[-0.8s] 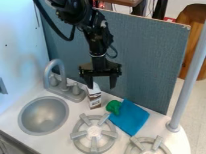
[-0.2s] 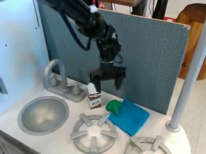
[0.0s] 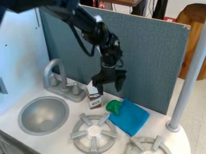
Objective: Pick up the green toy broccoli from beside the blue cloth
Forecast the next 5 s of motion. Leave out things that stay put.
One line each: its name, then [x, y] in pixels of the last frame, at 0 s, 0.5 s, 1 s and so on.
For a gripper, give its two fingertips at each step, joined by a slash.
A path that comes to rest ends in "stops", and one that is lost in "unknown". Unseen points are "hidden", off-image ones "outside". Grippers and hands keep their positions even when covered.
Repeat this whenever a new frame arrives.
green toy broccoli: [114, 107] [114, 107] [114, 107] [114, 107] [109, 105] [107, 104] [102, 104] hidden hidden hidden hidden
brown and white milk carton: [94, 95] [94, 95] [94, 95] [94, 95] [94, 95] [93, 95] [89, 95] stops
blue cloth: [129, 117] [129, 117] [129, 117] [129, 117] [129, 117] [128, 117] [123, 115] [127, 117] [130, 118] stops
black robot gripper: [101, 95]/[118, 92] [110, 104]/[125, 101] [114, 110]/[129, 105] [114, 112]/[128, 106] [108, 112]/[122, 107] [108, 112]/[119, 108] [104, 113]/[112, 109] [110, 110]/[117, 108] [115, 110]/[121, 109] [119, 114]/[126, 112] [117, 114]/[123, 112]

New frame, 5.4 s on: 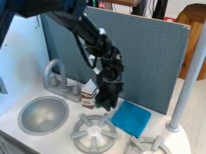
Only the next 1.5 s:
green toy broccoli: [103, 102] [91, 103] [85, 103] [79, 104]
black robot gripper: [108, 111]/[114, 108] [100, 109]/[104, 105] [93, 109]/[97, 105] [87, 109]/[90, 104]

